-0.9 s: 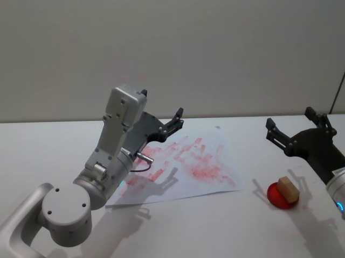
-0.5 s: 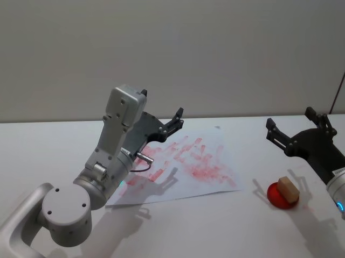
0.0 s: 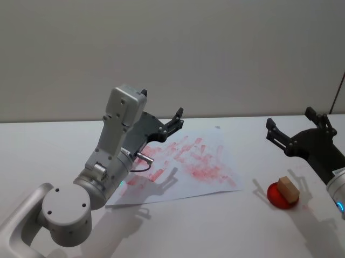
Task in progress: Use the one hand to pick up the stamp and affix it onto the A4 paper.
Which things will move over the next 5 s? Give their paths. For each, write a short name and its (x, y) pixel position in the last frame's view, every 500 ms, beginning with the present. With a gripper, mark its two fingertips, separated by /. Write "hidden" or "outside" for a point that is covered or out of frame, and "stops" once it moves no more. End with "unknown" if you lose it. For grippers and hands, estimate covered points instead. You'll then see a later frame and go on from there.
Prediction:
wooden block stamp: (288, 190) (288, 190) (288, 190) (288, 190) (288, 190) (288, 190) (288, 190) (288, 189) (281, 168) (252, 139) (230, 146)
robot's right gripper: (269, 123)/(305, 112) (269, 123)/(306, 112) (277, 135)/(314, 125) (282, 165)/(318, 157) (279, 192)/(313, 183) (275, 195)/(308, 185) (277, 193)/(301, 185) (285, 191)/(293, 188) (281, 172)/(288, 170) (251, 137)/(258, 134) (225, 139)/(231, 136)

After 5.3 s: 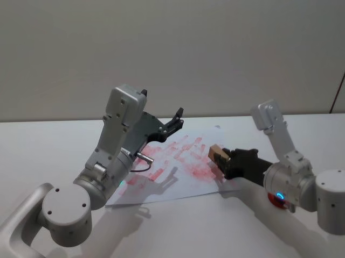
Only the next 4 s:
wooden block stamp: (219, 155) (213, 164) (217, 149) (235, 120) (272, 135) (292, 165) (295, 177) (294, 185) (294, 190)
robot's right gripper: (217, 155)/(223, 152) (211, 167)/(216, 163) (211, 154)/(216, 150) (232, 120)/(239, 117) (272, 134)/(280, 132) (291, 167)/(298, 165) (295, 184)/(303, 182) (291, 187)/(298, 184) (283, 189)/(302, 182)

